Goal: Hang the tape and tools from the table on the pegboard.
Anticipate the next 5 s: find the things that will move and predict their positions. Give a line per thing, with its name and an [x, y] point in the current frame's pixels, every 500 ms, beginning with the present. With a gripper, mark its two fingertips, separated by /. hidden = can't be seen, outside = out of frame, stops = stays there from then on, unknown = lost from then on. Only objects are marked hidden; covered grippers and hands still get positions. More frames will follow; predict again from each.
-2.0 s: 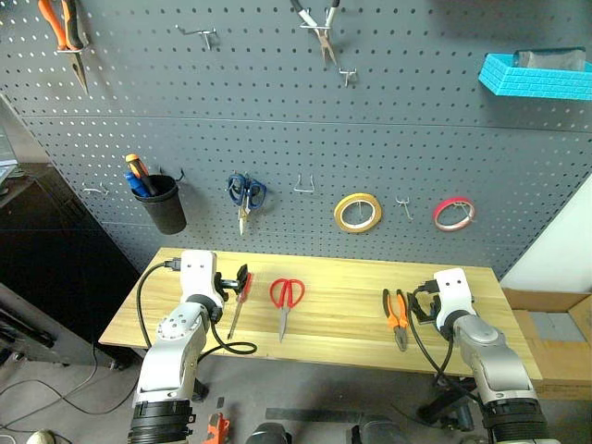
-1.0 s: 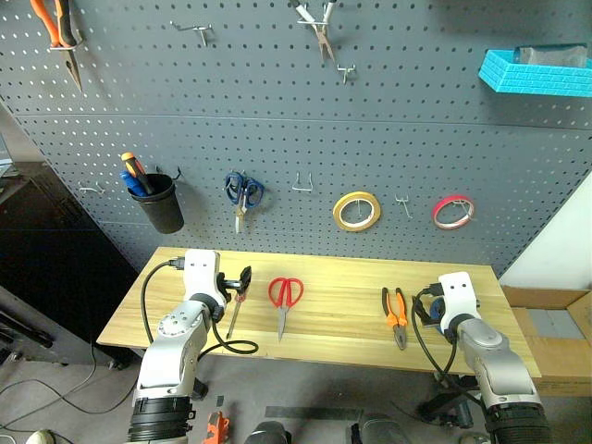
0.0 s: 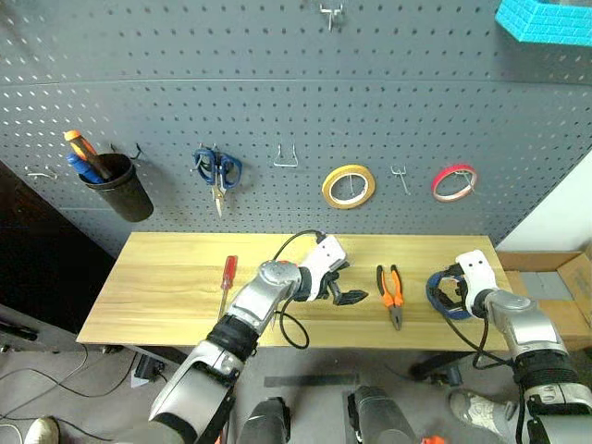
blue tape roll: [450, 295] [447, 281] [447, 277] [450, 272] [400, 219] [393, 201] [394, 199] [394, 198] [400, 188] stops
orange and black combination pliers: [391, 295] [388, 288] [387, 287] [387, 287] [378, 295] [378, 298] [383, 295] [388, 292] [390, 288] [388, 286] [378, 273]
red scissors: hidden [268, 284] [268, 285] [268, 286] [271, 295] [270, 299] [273, 293] [277, 288] [277, 282] stops
left gripper: [349, 264]/[369, 294] [373, 262]/[392, 293] [366, 256]/[387, 287] [361, 252]/[382, 283] [311, 238]/[340, 256] [314, 218]/[345, 237] [311, 253]/[338, 276] [307, 288]/[331, 315] [304, 287]/[330, 314] [300, 282]/[325, 308] [300, 277]/[326, 303]
right gripper: [431, 291]/[465, 282] [427, 286]/[444, 282] [428, 283]/[439, 279] [428, 279]/[435, 276] [375, 240]/[384, 232] [374, 221]/[382, 215] [373, 245]/[395, 240] [373, 269]/[407, 266] [373, 276]/[407, 274] [375, 280]/[400, 278] [366, 264]/[384, 261]

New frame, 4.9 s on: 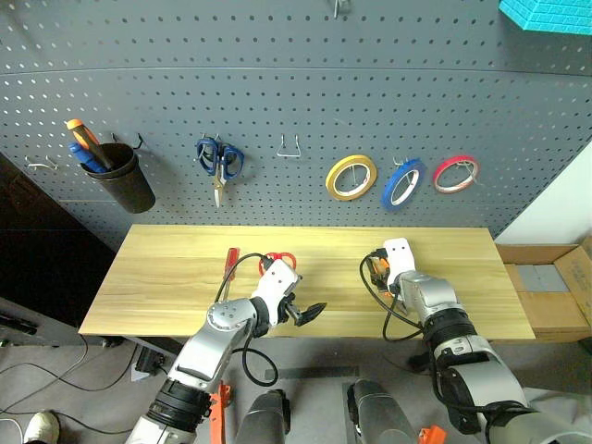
blue tape roll: [403, 184] [403, 186] [417, 189] [412, 188] [412, 187] [413, 188] [416, 189] [421, 190] stops
orange and black combination pliers: [383, 280] [347, 228] [266, 109] [267, 93] [290, 72] [303, 85] [302, 90] [298, 96] [286, 106] [290, 87] [296, 52]
red scissors: [278, 280] [279, 280] [284, 277] [280, 277] [280, 277] [282, 276] [284, 275] stops
red-handled screwdriver: [228, 282] [228, 282] hidden [231, 277] [231, 276] [234, 275] [236, 274] stops
left gripper: [302, 277]/[327, 303] [289, 264]/[317, 287] [256, 204]/[295, 218] [250, 155]/[285, 169] [260, 171]/[293, 185] [249, 175]/[283, 189] [241, 171]/[276, 185] [235, 170]/[271, 183] [230, 173]/[267, 185] stops
right gripper: [372, 271]/[390, 269] [332, 220]/[350, 214] [248, 103]/[275, 98] [247, 82]/[275, 80] [269, 68]/[298, 67] [282, 75]/[313, 79] [282, 80]/[311, 84] [278, 86]/[307, 89] [266, 94]/[295, 94] [269, 73]/[298, 76] [272, 40]/[304, 44]

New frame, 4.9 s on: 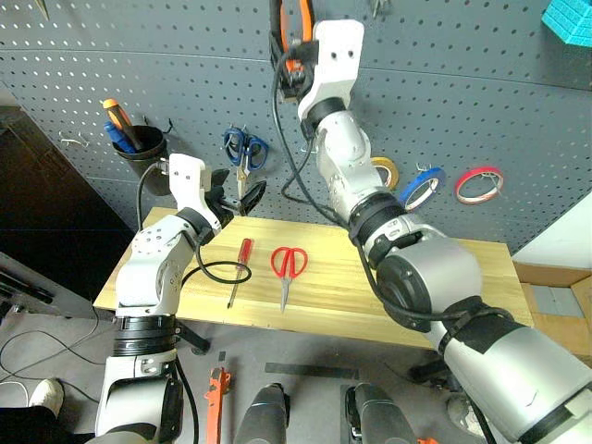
blue tape roll: [422, 191] [423, 191] [425, 192] [422, 191] [424, 191] [426, 192] [414, 190] [406, 188] stops
orange and black combination pliers: [295, 46] [298, 75] [300, 103] [304, 118] [304, 126] [310, 130] [303, 131] stops
red scissors: [288, 274] [289, 273] [290, 273] [288, 273] [289, 273] [290, 273] [283, 275] [280, 276] [274, 273] [264, 263] [254, 253]
left gripper: [229, 169]/[266, 181] [229, 169]/[266, 181] [228, 169]/[265, 180] [229, 168]/[266, 180] [229, 166]/[266, 179] [233, 174]/[270, 186] [241, 208]/[278, 218] [251, 262]/[289, 268] [255, 284]/[288, 289] [249, 274]/[269, 277] [243, 263]/[250, 265]
right gripper: [271, 33]/[303, 39] [276, 68]/[306, 67] [282, 102]/[308, 95] [286, 116]/[313, 109] [285, 125]/[314, 117] [290, 134]/[336, 126] [301, 192]/[354, 175] [305, 279]/[327, 241] [300, 315]/[304, 267] [296, 300]/[302, 252] [292, 285]/[301, 238]

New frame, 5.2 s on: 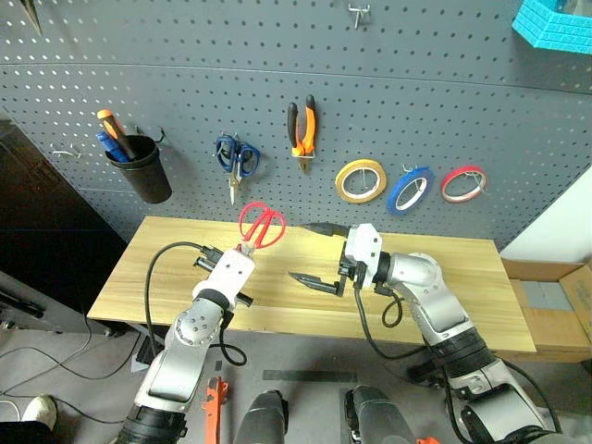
blue tape roll: [410, 191] [407, 197] [405, 200] [402, 201] [401, 197] [405, 190] [403, 185] [401, 184] [406, 186] [406, 184] [407, 178]
orange and black combination pliers: [302, 133] [303, 141] [302, 146] [301, 147] [301, 144] [297, 133] [291, 127] [290, 126] [296, 124] [294, 122] [292, 112]
red scissors: [255, 240] [229, 187] [222, 194] [232, 180] [234, 177] [227, 169] [219, 165] [217, 165] [222, 162] [220, 161] [216, 152]
red-handled screwdriver: hidden [235, 280] [234, 283] [233, 284] [234, 281] [230, 277] [227, 272] [200, 256] [124, 157] [75, 64] [86, 74]
left gripper: [242, 253]/[247, 255] [215, 203]/[220, 205] [214, 210]/[219, 212] [190, 216]/[229, 222] [201, 275]/[239, 277] [215, 268]/[246, 268] [226, 265]/[233, 266] [199, 246]/[206, 248] [120, 151]/[130, 153] [68, 56]/[79, 56] [79, 67]/[90, 67]
right gripper: [288, 273]/[299, 226] [275, 245]/[297, 196] [279, 239]/[304, 195] [281, 238]/[306, 196] [275, 275]/[289, 229] [263, 272]/[274, 226] [267, 270]/[279, 226] [258, 261]/[272, 214] [220, 223]/[243, 167] [185, 187]/[215, 133] [174, 191]/[203, 137]

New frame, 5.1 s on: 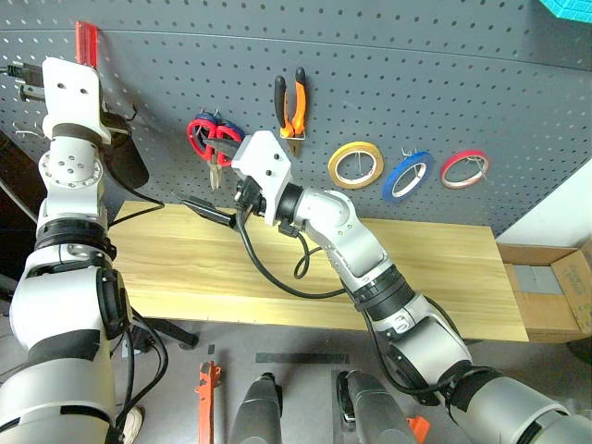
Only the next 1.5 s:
orange and black combination pliers: [291, 110] [290, 110] [291, 114] [297, 121]
red-handled screwdriver: [91, 81] [103, 103] [120, 133] [134, 135]
left gripper: [84, 74]/[95, 74] [73, 75]/[100, 73] [81, 104]/[137, 106] [141, 148]/[201, 157]
right gripper: [173, 194]/[202, 140] [175, 199]/[203, 144] [209, 215]/[236, 164] [255, 231]/[281, 183]

